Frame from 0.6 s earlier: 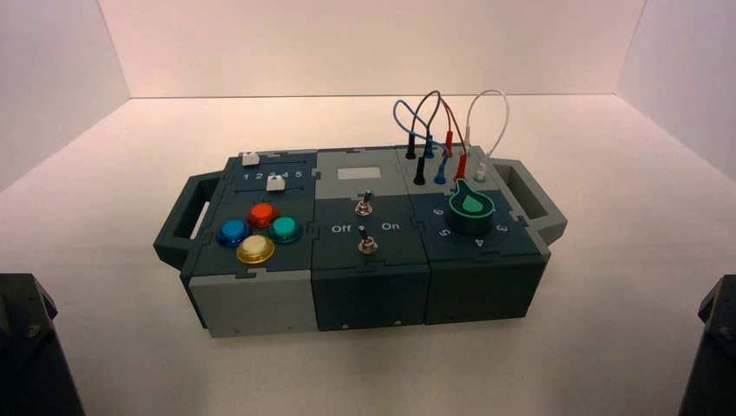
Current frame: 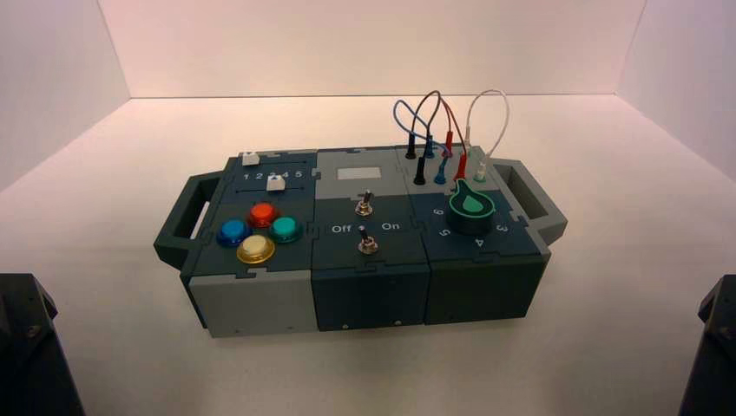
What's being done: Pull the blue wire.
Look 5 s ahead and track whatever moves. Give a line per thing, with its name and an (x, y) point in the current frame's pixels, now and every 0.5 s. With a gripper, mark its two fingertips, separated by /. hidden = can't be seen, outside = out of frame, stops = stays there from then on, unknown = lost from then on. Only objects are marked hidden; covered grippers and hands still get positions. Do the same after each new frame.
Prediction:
robot's left gripper: outside outside (212, 16)/(212, 16) (231, 54)/(231, 54) (231, 56)/(231, 56) (231, 55)/(231, 55) (232, 45)/(233, 45) (232, 46)/(232, 46) (234, 33)/(234, 33) stops
robot's right gripper: outside outside (517, 63)/(517, 63) (456, 140)/(529, 157) (437, 156)/(503, 168) (422, 159)/(485, 169) (417, 169)/(478, 175) (415, 167)/(471, 172) (436, 172)/(453, 174) (443, 120)/(451, 122) (429, 91)/(446, 95)

